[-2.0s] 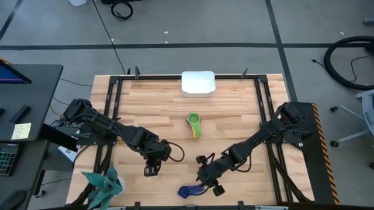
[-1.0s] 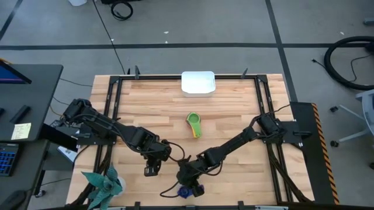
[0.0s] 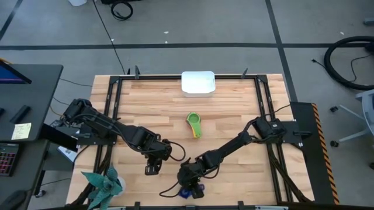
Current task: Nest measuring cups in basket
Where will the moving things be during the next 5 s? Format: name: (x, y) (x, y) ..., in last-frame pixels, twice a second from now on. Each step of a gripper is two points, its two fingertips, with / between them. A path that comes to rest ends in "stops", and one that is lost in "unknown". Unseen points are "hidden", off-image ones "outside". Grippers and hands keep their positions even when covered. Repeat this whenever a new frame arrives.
blue measuring cup: (190, 190) (192, 172) (195, 155) (197, 139) (196, 131) (195, 123) (194, 118) (193, 122) (191, 125) stops
robot's left gripper: (159, 158)/(159, 163) (160, 158)/(159, 163) (159, 157)/(159, 163) (158, 144)/(158, 149) (157, 121)/(158, 126) (158, 109)/(158, 114) (159, 103)/(159, 108) stops
robot's right gripper: (186, 193)/(184, 188) (184, 192)/(183, 191) (183, 169)/(183, 168) (188, 132)/(189, 132) (194, 113)/(194, 112) (195, 111)/(196, 112) (196, 114)/(197, 114) (195, 118)/(195, 118) (189, 121)/(193, 121) (187, 118)/(189, 118) (196, 122)/(196, 121)

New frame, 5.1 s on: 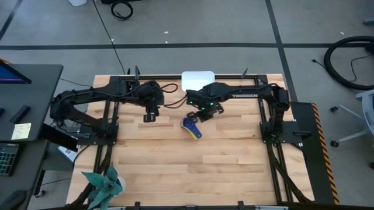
robot's left gripper: (160, 102)/(160, 107) (168, 107)/(171, 110) (173, 128)/(175, 130) (181, 137)/(181, 138) (189, 136)/(189, 136) (183, 140)/(183, 140) (172, 145)/(172, 145) (171, 150)/(171, 150) (171, 150)/(171, 151) (171, 150)/(171, 151) (180, 151)/(180, 151)
robot's right gripper: (201, 123)/(201, 122) (222, 122)/(223, 121) (224, 132)/(224, 132) (235, 141)/(235, 141) (234, 121)/(234, 121) (225, 129)/(225, 129) (217, 132)/(217, 131) (211, 134)/(211, 131) (206, 138)/(206, 134) (205, 136)/(206, 132) (210, 141)/(209, 137)

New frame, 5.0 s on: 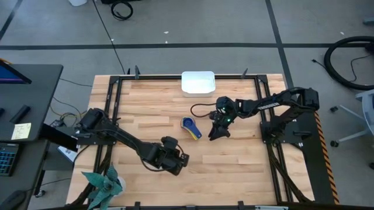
robot's left gripper: (180, 151)/(180, 151) (188, 151)/(188, 151) (187, 140)/(187, 140) (192, 138)/(192, 138) (191, 141)/(191, 141) (191, 141)/(191, 141) (189, 136)/(189, 136) (195, 133)/(195, 133) (208, 139)/(208, 139) (206, 143)/(206, 143) (205, 144)/(205, 144)
robot's right gripper: (210, 141)/(209, 137) (209, 137)/(208, 134) (210, 135)/(208, 133) (208, 132)/(207, 130) (205, 135)/(205, 134) (201, 131)/(201, 129) (200, 134)/(200, 132) stops

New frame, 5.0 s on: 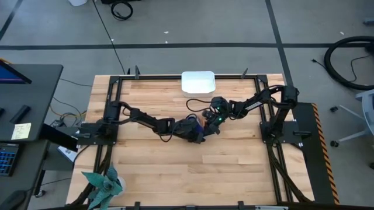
blue measuring cup: (195, 123) (192, 121) (189, 116) (186, 111) (185, 93) (189, 83) (191, 78) (190, 82) (192, 85) (196, 87) (198, 88)
robot's left gripper: (205, 144)/(205, 144) (204, 149)/(204, 149) (191, 147)/(191, 147) (185, 137)/(185, 137) (172, 127)/(172, 127) (168, 126)/(169, 126) (167, 126)/(168, 126) stops
robot's right gripper: (199, 134)/(199, 133) (199, 133)/(199, 132) (200, 130)/(199, 129) (193, 124)/(192, 123) (190, 105)/(190, 105) (189, 92)/(190, 93) (188, 86)/(190, 87) (186, 89)/(188, 91) (187, 91)/(189, 93) (191, 92)/(192, 94) (193, 96)/(195, 98)

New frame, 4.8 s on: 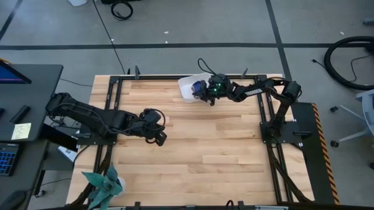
robot's left gripper: (165, 128)/(165, 128) (165, 128)/(165, 128) (165, 129)/(165, 129) (165, 128)/(165, 129) (166, 114)/(166, 114) (182, 89)/(182, 89) (195, 78)/(195, 78) (192, 80)/(192, 80) (197, 89)/(197, 89) (197, 86)/(197, 86) (197, 85)/(197, 86)

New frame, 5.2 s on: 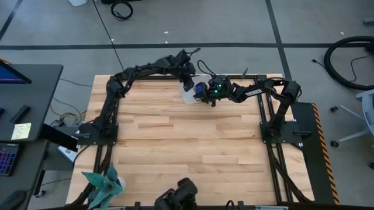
blue measuring cup: (200, 90) (200, 90) (200, 90) (200, 90) (200, 90) (200, 90) (199, 90) (199, 91) (194, 94) (192, 94) (191, 93)
robot's left gripper: (194, 84)/(194, 84) (197, 86)/(197, 86) (199, 87)/(200, 87) (200, 89)/(200, 89) (200, 89)/(200, 89) (199, 89)/(199, 90) (200, 89)/(200, 89) (198, 85)/(198, 85) (194, 83)/(194, 83) stops
robot's right gripper: (193, 96)/(195, 98) (193, 96)/(195, 98) (193, 96)/(195, 98) (193, 96)/(195, 98) (194, 95)/(195, 98) (193, 94)/(195, 97) (194, 96)/(196, 98) (193, 96)/(194, 97) (189, 101)/(190, 102) (188, 101)/(189, 103) (185, 100)/(185, 101)

